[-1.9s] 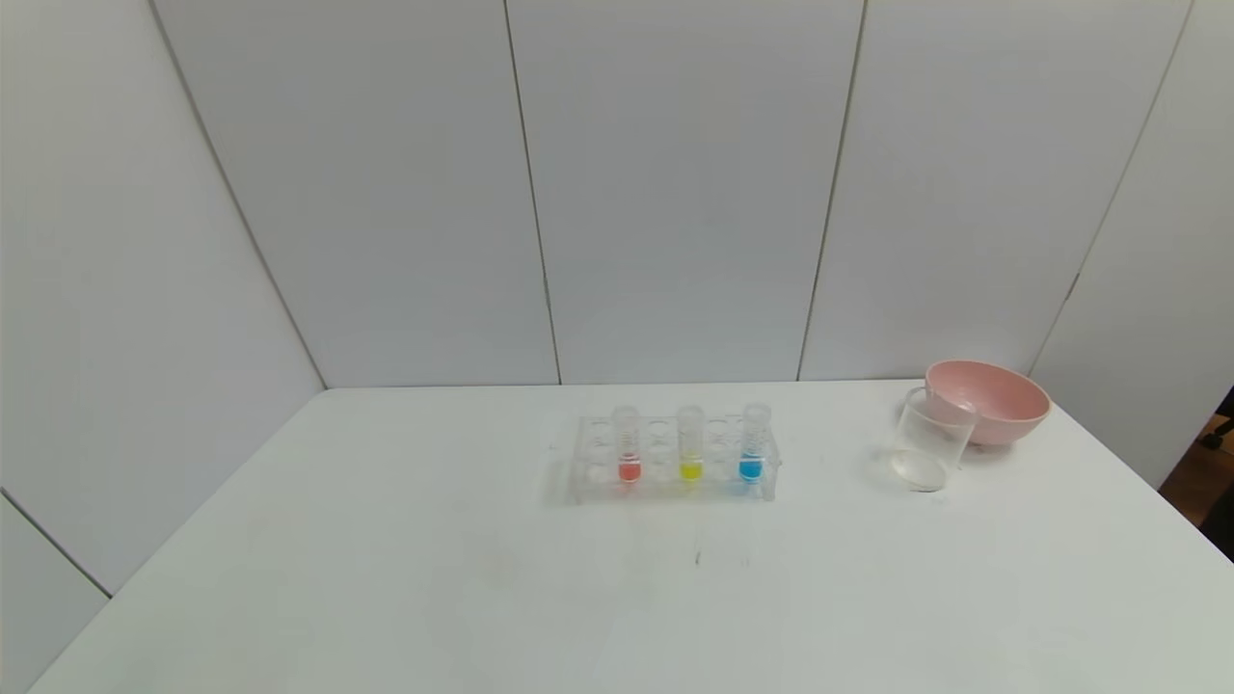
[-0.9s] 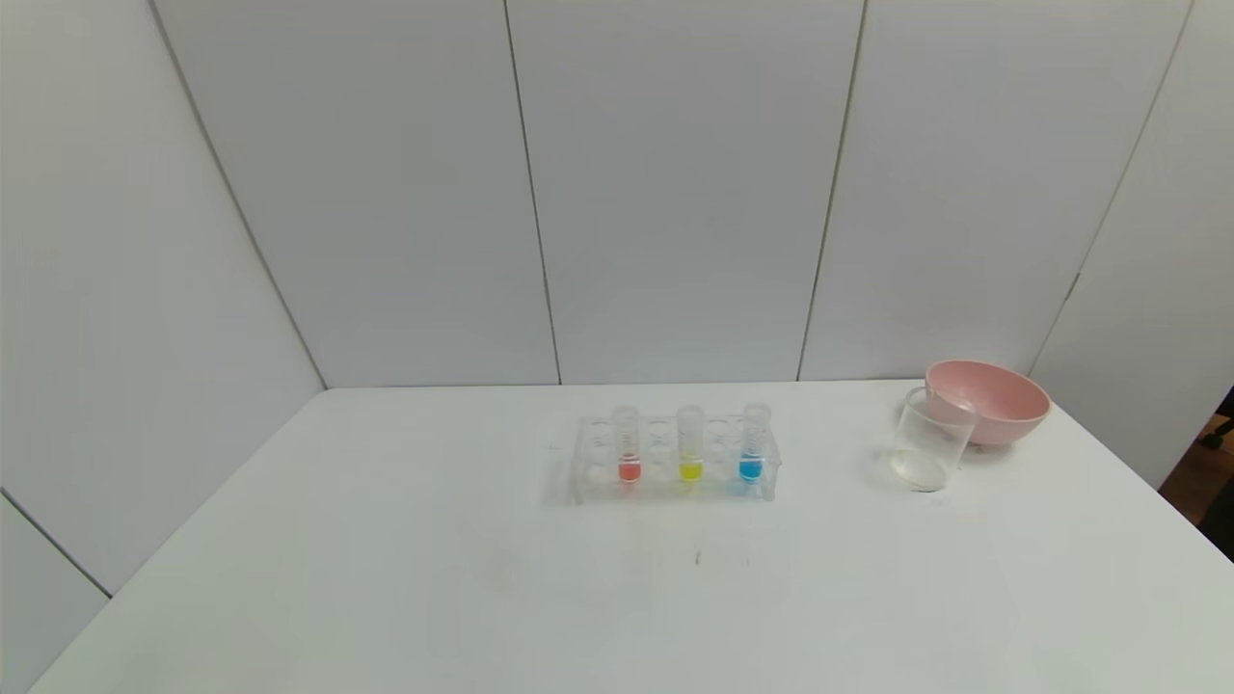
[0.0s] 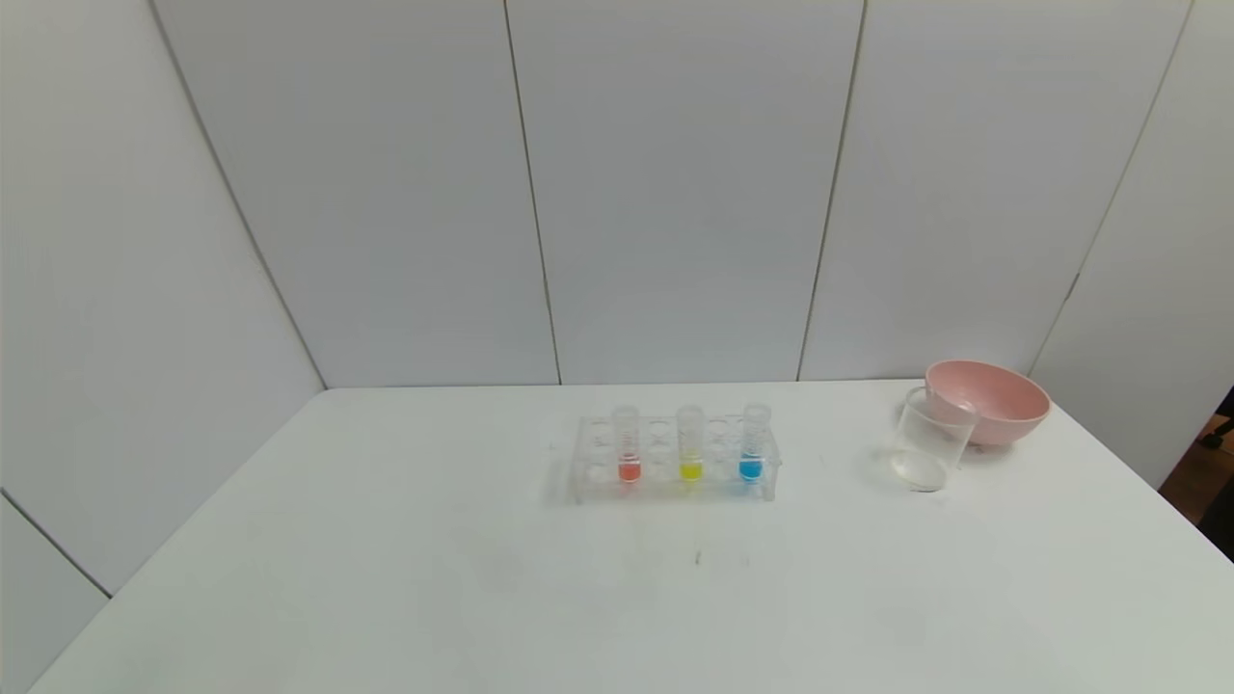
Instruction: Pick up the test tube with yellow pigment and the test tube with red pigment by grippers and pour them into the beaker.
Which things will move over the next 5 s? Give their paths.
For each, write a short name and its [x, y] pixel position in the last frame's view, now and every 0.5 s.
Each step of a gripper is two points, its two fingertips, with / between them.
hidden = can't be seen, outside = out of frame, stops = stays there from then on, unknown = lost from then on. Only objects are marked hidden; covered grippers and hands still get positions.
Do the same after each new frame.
robot's right gripper: outside outside/[1229, 448] outside [1024, 436]/[1146, 416] [829, 495]/[951, 466] [676, 495]/[793, 470] [590, 483]/[694, 464] [570, 468]/[662, 454] [580, 453]/[664, 443] [593, 434]/[671, 429] [596, 434]/[672, 427]

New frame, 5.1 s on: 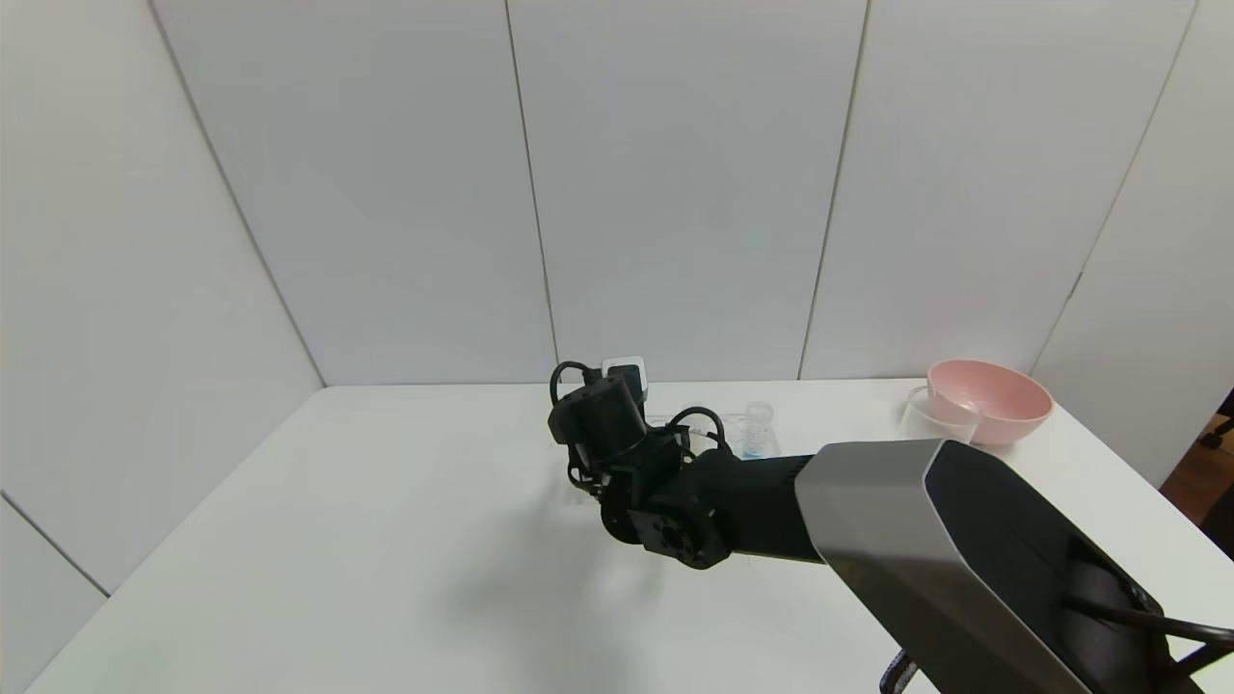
test tube with red pigment: hidden hidden hidden hidden hidden hidden [677, 440] [735, 442] [829, 429] [919, 402] [984, 386]
robot's right gripper: [596, 434]/[672, 427] [611, 434]/[657, 429] [624, 425]/[646, 423] [624, 425]/[646, 423] [623, 402]/[646, 400] [630, 372]/[654, 370] [640, 406]/[665, 401] [700, 436]/[724, 428] [808, 426]/[829, 416] [891, 400]/[906, 388] [952, 377]/[964, 365]

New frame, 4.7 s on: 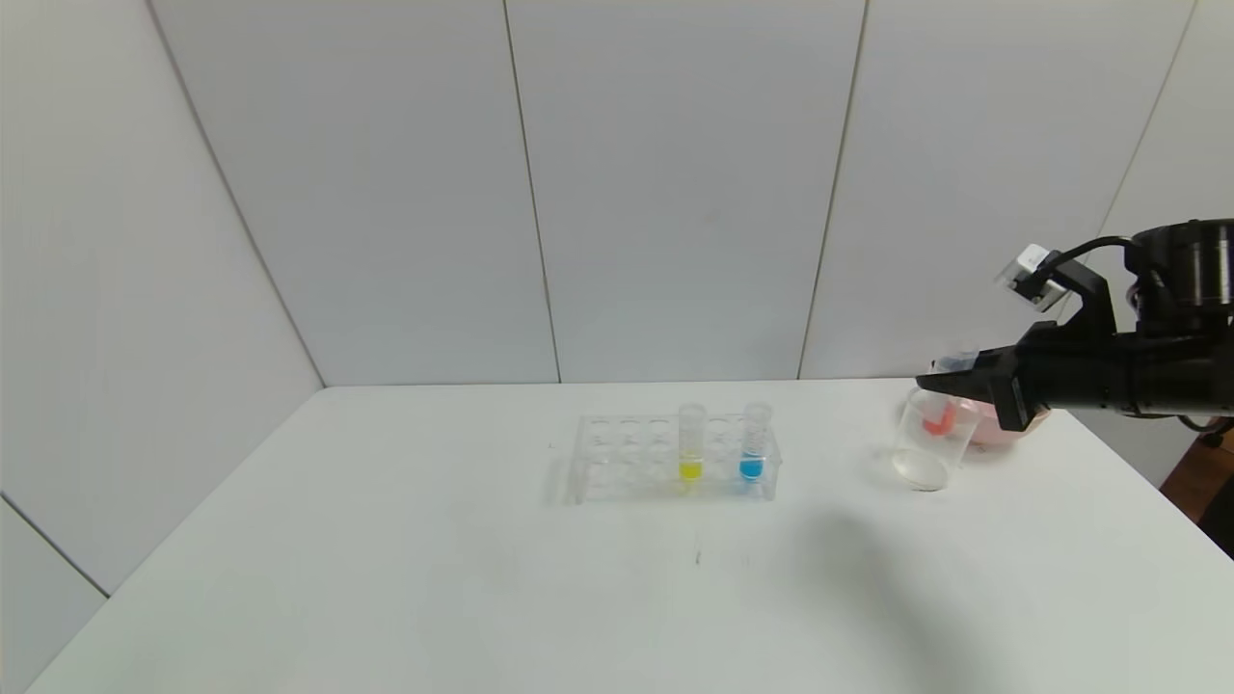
test tube with red pigment: [949, 393] [1002, 382] [1026, 373] [1035, 366] [1032, 359] [1022, 359] [1025, 364] [1029, 368] [1035, 368] [1048, 366] [1061, 364]
robot's right gripper: [918, 385]/[931, 372] [968, 379]/[979, 366] [1006, 359]/[1014, 343] [1014, 365]/[1019, 347] [1007, 367]/[1010, 347] [992, 368]/[994, 347] [995, 377]/[996, 356] [1008, 385]/[1009, 363] [1012, 383]/[1013, 361] [1020, 381]/[1020, 359] [1035, 378]/[1034, 355]

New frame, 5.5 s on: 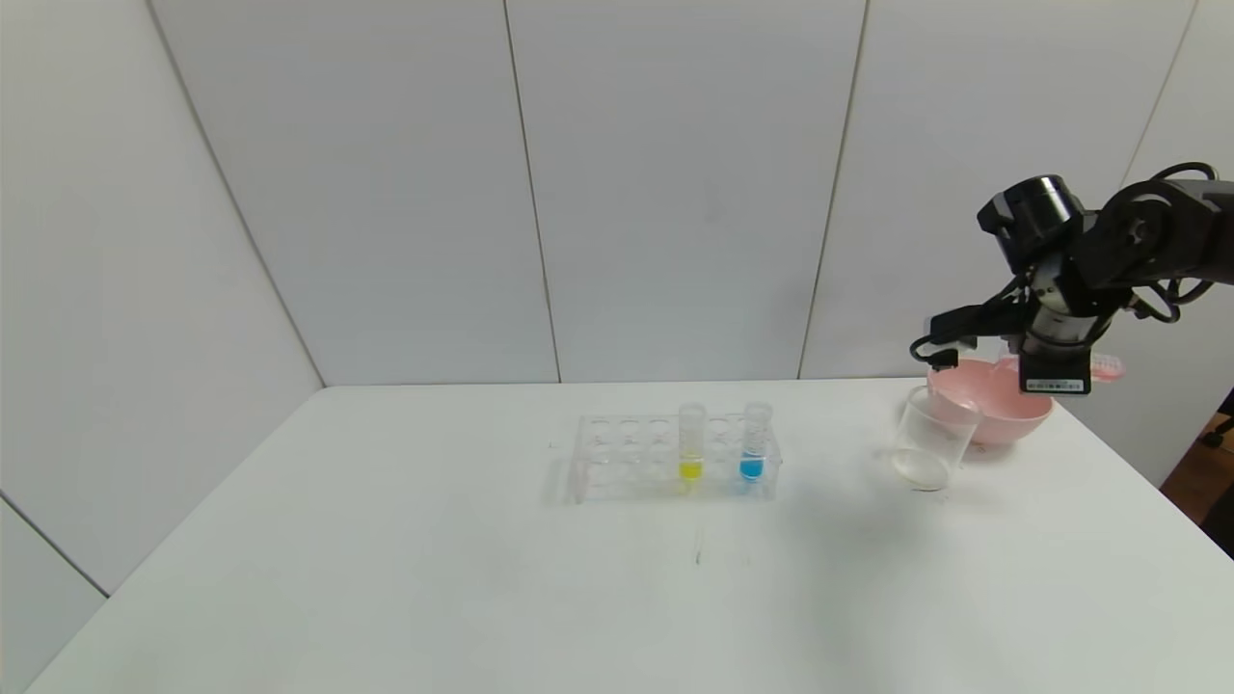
test tube with red pigment: [1062, 360] [1069, 357] [1076, 354] [1082, 350] [1082, 337] [1067, 330] [1036, 323] [1028, 307] [1029, 285] [1024, 258] [1019, 308]
robot's right gripper: [1036, 376]/[1036, 353] [1041, 374]/[1040, 351] [1044, 372]/[1042, 348] [1055, 364]/[1053, 340] [1064, 350]/[1060, 325] [1051, 345]/[1048, 320] [1000, 343]/[1002, 320] [985, 308]/[999, 291] [1011, 282]/[1030, 272] [1003, 246]/[1023, 242] [1002, 284]/[1022, 282]

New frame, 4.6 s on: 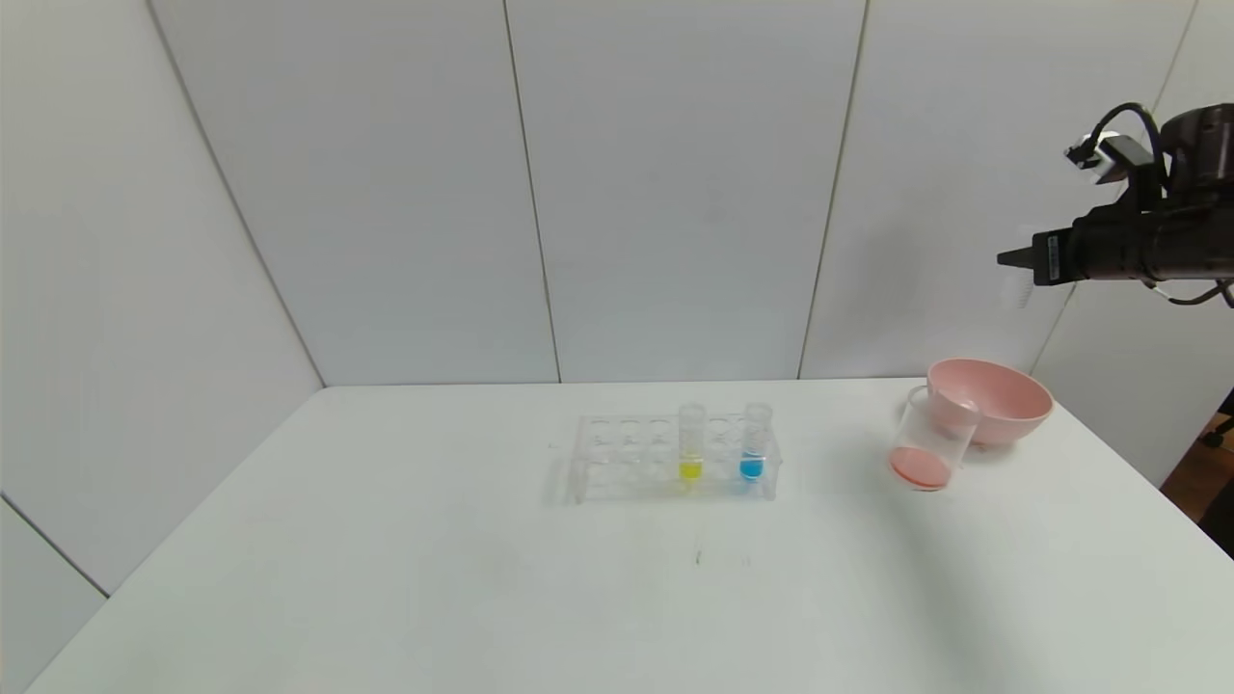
test tube with red pigment: [1024, 268] [1017, 316] [1004, 351] [993, 378] [975, 388] [972, 390] [981, 391] [979, 391] hidden [972, 391] [972, 391]
robot's right gripper: [1002, 255]/[1021, 252] [1002, 299]/[1021, 298] [991, 337]/[1009, 335] [985, 350]/[1012, 349] [975, 349]/[1024, 346] [975, 347]/[1034, 346] [976, 319]/[1044, 325] [937, 337]/[1016, 338] [832, 390]/[926, 385] [710, 440]/[814, 441] [649, 456]/[749, 453]

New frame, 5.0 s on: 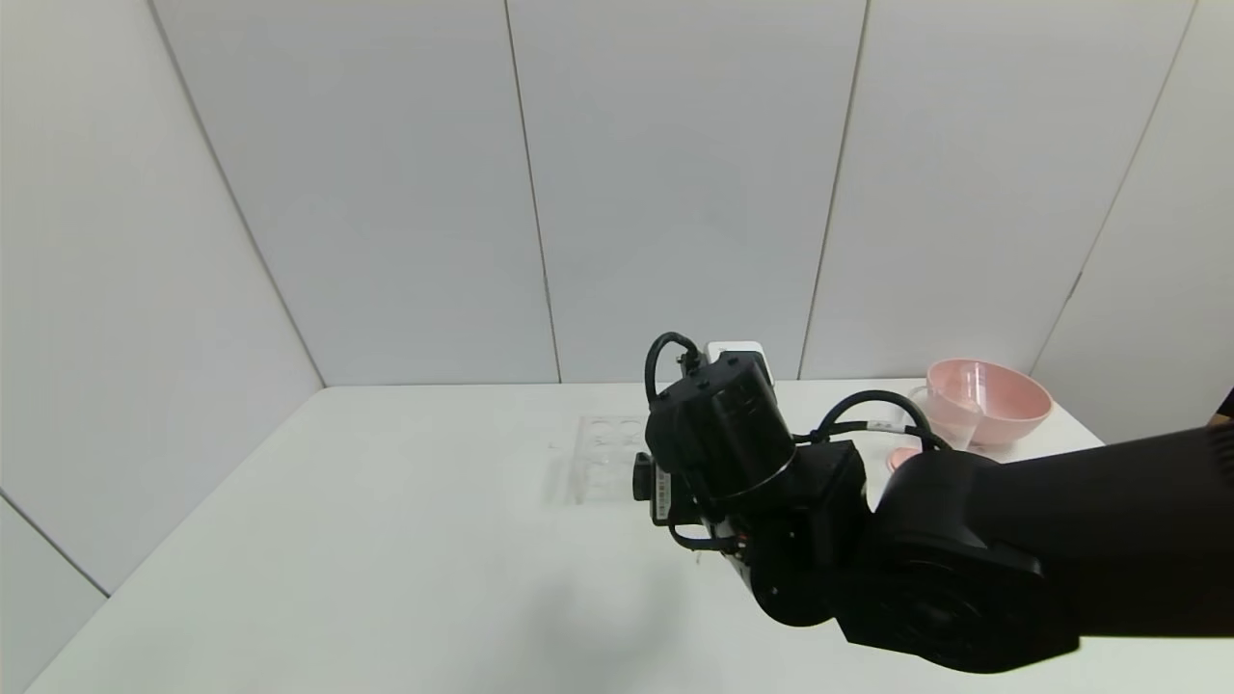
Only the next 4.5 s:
robot's right gripper: [649, 456]/[749, 453] [654, 436]/[739, 436] [656, 420]/[735, 423] [659, 419]/[735, 421] [665, 420]/[727, 420] [685, 426]/[708, 426] [686, 428]/[709, 428] [687, 409]/[710, 408] [689, 379]/[714, 379] [690, 372]/[715, 372]

